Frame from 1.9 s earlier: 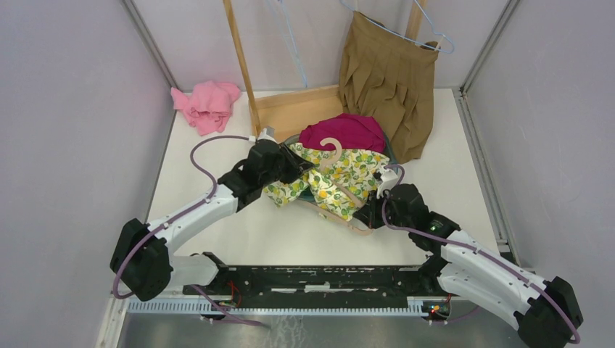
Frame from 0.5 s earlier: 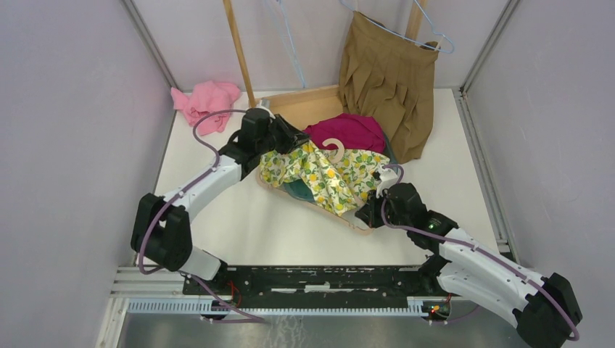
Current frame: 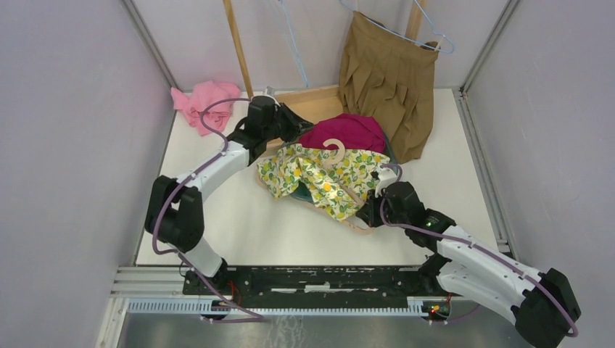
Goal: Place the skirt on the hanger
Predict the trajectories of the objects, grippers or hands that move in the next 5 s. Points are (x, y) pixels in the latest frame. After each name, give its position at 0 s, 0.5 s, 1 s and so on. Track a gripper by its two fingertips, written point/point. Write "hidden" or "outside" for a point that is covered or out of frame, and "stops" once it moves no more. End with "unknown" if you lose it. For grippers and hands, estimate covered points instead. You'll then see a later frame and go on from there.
robot's left gripper: (313, 127)/(314, 125) (298, 143)/(317, 135) (324, 201)/(346, 192) (330, 198)/(344, 192) (323, 201)/(343, 194) (333, 198)/(333, 198) (339, 192)/(339, 192) (337, 194)/(337, 194) (335, 195)/(335, 195) (337, 203)/(337, 203) (340, 206)/(340, 206)

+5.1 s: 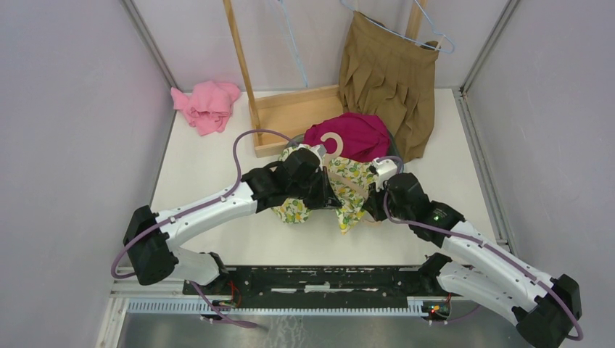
robot's left gripper: (340, 206)/(340, 206) (341, 207)/(341, 207) (337, 210)/(342, 209) (337, 212)/(344, 210) (333, 214)/(349, 211) (328, 212)/(351, 209) (319, 210)/(343, 208) (313, 206)/(336, 204) (311, 206)/(334, 204) stops

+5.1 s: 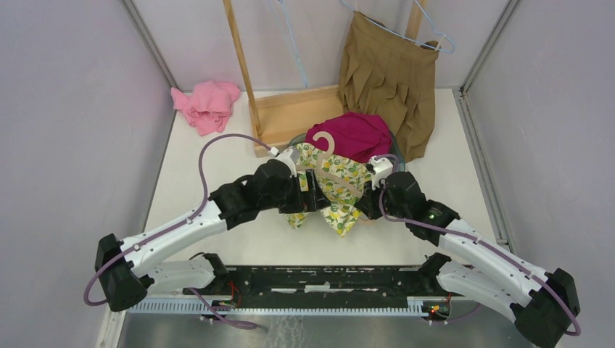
lemon-print skirt: (328, 187) (329, 187) (328, 189) (328, 186) (322, 187) (321, 187) (320, 186) (320, 186) (320, 190) (320, 193) (316, 193)
wooden hanger: (319, 176) (320, 174) (321, 170) (320, 165) (315, 165) (313, 164) (312, 162) (310, 162) (307, 168) (304, 173) (297, 181)
robot's left gripper: (306, 205)/(329, 202) (303, 203)/(326, 201) (299, 199)/(322, 197) (301, 208)/(323, 205) (309, 213)/(331, 209) (309, 213)/(330, 207) (309, 209)/(329, 202) (297, 197)/(318, 189) (283, 196)/(304, 187) (281, 201)/(301, 193) (282, 202)/(303, 194)
robot's right gripper: (357, 203)/(358, 203) (359, 202)/(359, 202) (363, 196)/(363, 196) (362, 191)/(362, 191) (357, 191)/(357, 191) (355, 189)/(355, 189) (354, 190)/(354, 190) (353, 180)/(353, 180) (357, 186)/(357, 186) (346, 200)/(346, 200) (336, 203)/(336, 203)

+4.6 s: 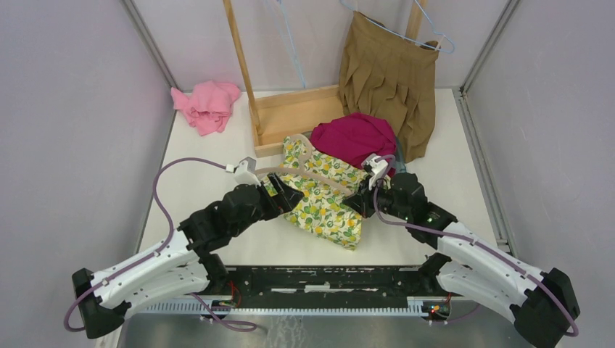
lemon-print skirt: (320, 194) (314, 192) (313, 192) (309, 188) (308, 183) (312, 182) (313, 177) (315, 173) (319, 171) (322, 170) (325, 170)
wooden hanger: (304, 175) (294, 184) (291, 184) (292, 164) (297, 149) (306, 143) (308, 137) (308, 131) (309, 128) stops
robot's left gripper: (281, 201)/(302, 193) (283, 202)/(304, 194) (283, 201)/(304, 193) (276, 191)/(296, 183) (269, 211)/(287, 202) (273, 207)/(285, 196) (275, 189)/(282, 175) (274, 179)/(278, 167) (278, 176)/(282, 165) (284, 165)/(286, 155) (289, 154)/(290, 150)
robot's right gripper: (343, 200)/(344, 200) (333, 205)/(333, 205) (332, 204)/(332, 203) (336, 181)/(336, 181) (343, 176)/(343, 176) (350, 174)/(350, 174) (353, 172)/(353, 172) (352, 166)/(353, 166) (354, 163)/(354, 163) stops

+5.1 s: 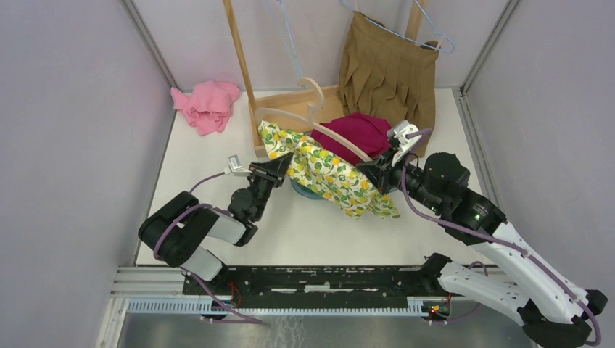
lemon-print skirt: (326, 170) (326, 172) (319, 171) (315, 171) (310, 173) (310, 172) (333, 153) (335, 155) (330, 145) (327, 136) (327, 134)
wooden hanger: (313, 125) (314, 125) (313, 122) (312, 120) (311, 120) (312, 117) (332, 109) (331, 110) (326, 99) (325, 90) (327, 87)
robot's left gripper: (291, 153)/(291, 152) (290, 158)/(290, 158) (282, 156)/(282, 156) (278, 161)/(278, 160) (274, 169)/(274, 168) (272, 174)/(272, 173) (278, 173)/(285, 167) (304, 161)/(313, 156) (341, 193)/(352, 189) (351, 197)/(358, 194) (356, 186)/(361, 183)
robot's right gripper: (358, 163)/(359, 162) (361, 161)/(361, 161) (359, 157)/(359, 157) (356, 154)/(357, 154) (355, 153)/(355, 153) (358, 152)/(358, 151) (368, 150)/(368, 149) (369, 149)/(369, 149) (361, 136)/(361, 136) (360, 131)/(360, 131) (365, 130)/(365, 130)

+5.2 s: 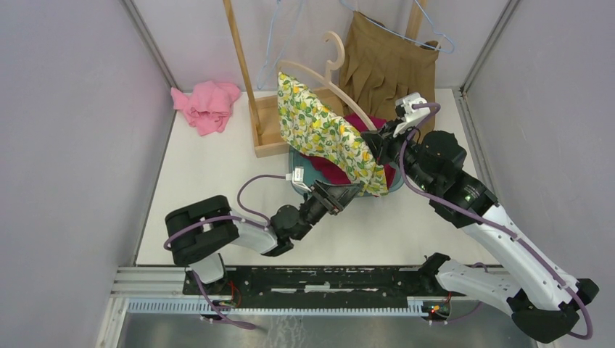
lemon-print skirt: (327, 133) (326, 133) (327, 133) (331, 133) (336, 132) (341, 132) (353, 129) (370, 129) (379, 136) (387, 145) (405, 142)
wooden hanger: (328, 86) (328, 86) (330, 86) (333, 86) (336, 84) (341, 83) (354, 80) (373, 78) (382, 85) (390, 95) (416, 90)
robot's left gripper: (358, 187)/(362, 184) (360, 186)/(364, 183) (363, 184)/(363, 184) (365, 186)/(365, 186) (366, 192)/(366, 192) (364, 198)/(365, 198) (351, 190)/(360, 191) (321, 188)/(342, 189) (304, 184)/(326, 181) (302, 185)/(323, 181) (310, 171)/(333, 169)
robot's right gripper: (365, 131)/(365, 130) (365, 132)/(365, 132) (367, 133)/(368, 133) (370, 132)/(370, 132) (370, 130)/(371, 130) (371, 132)/(372, 132) (388, 127)/(388, 127) (406, 126)/(407, 126) (413, 137)/(413, 137) (416, 146)/(416, 146) (444, 145)/(445, 145)

